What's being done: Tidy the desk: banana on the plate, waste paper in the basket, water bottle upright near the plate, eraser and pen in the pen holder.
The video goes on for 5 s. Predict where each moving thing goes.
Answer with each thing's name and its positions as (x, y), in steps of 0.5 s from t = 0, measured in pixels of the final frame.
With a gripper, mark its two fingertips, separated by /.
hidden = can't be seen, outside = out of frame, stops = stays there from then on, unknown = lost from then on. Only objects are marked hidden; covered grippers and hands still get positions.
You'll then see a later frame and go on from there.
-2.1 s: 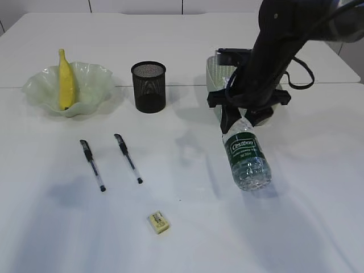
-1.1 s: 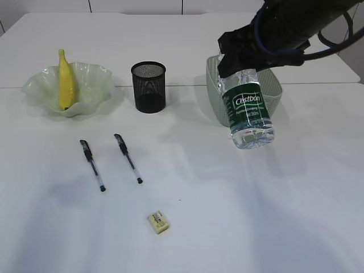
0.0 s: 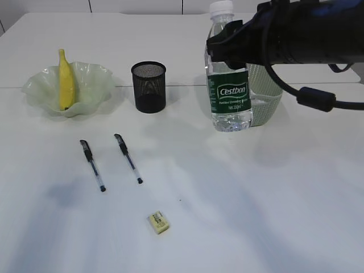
clear water bottle with green label: (227, 71) (229, 65) (221, 63) (186, 61) (154, 63) (128, 61) (107, 63) (95, 69) (91, 76) (89, 79) (90, 80)
robot's right gripper: (215, 47)/(233, 42) (215, 40)/(234, 34) (215, 38)/(233, 34) (176, 43)/(193, 36) (145, 42)/(160, 34) (119, 41)/(133, 35) (98, 42)/(113, 36) (86, 49)/(101, 43) (81, 60)/(96, 54) stops

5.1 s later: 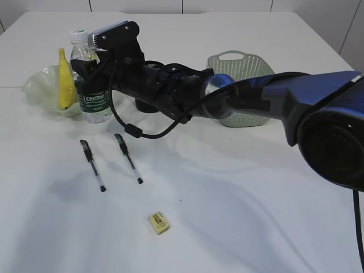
clear water bottle with green label: (90, 80) (90, 80) (91, 78) (82, 82) (71, 86) (45, 92) (43, 107) (41, 115) stops
robot's right gripper: (80, 61)/(95, 54) (81, 61)/(95, 55) (81, 62)/(96, 55) (73, 49)/(88, 43) (61, 65)/(76, 59) (32, 70)/(48, 64) (30, 87)/(46, 80) (27, 94)/(43, 86) stops

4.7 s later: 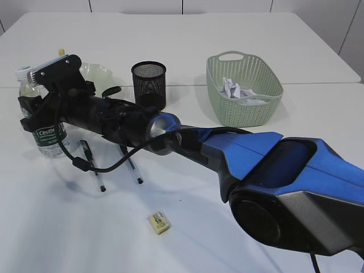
robot's right gripper: (26, 95)/(45, 85) (27, 95)/(45, 85) (28, 95)/(46, 86) (27, 95)/(47, 86) (27, 96)/(49, 86) (27, 91)/(52, 81) (25, 88)/(51, 78) (13, 89)/(39, 77) (4, 78)/(31, 69) (8, 54)/(36, 48) outside

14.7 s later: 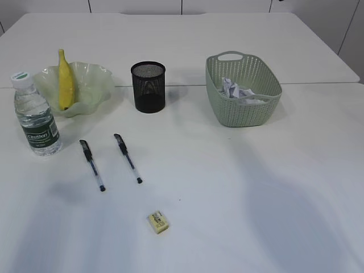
robot's right gripper: outside outside (292, 32)/(319, 33) (324, 116)/(354, 113) (352, 145)/outside (354, 150)/outside (342, 147)/outside (281, 166)/(308, 163) (198, 175)/(225, 167) (155, 198)/(179, 186) (152, 227)/(175, 212)

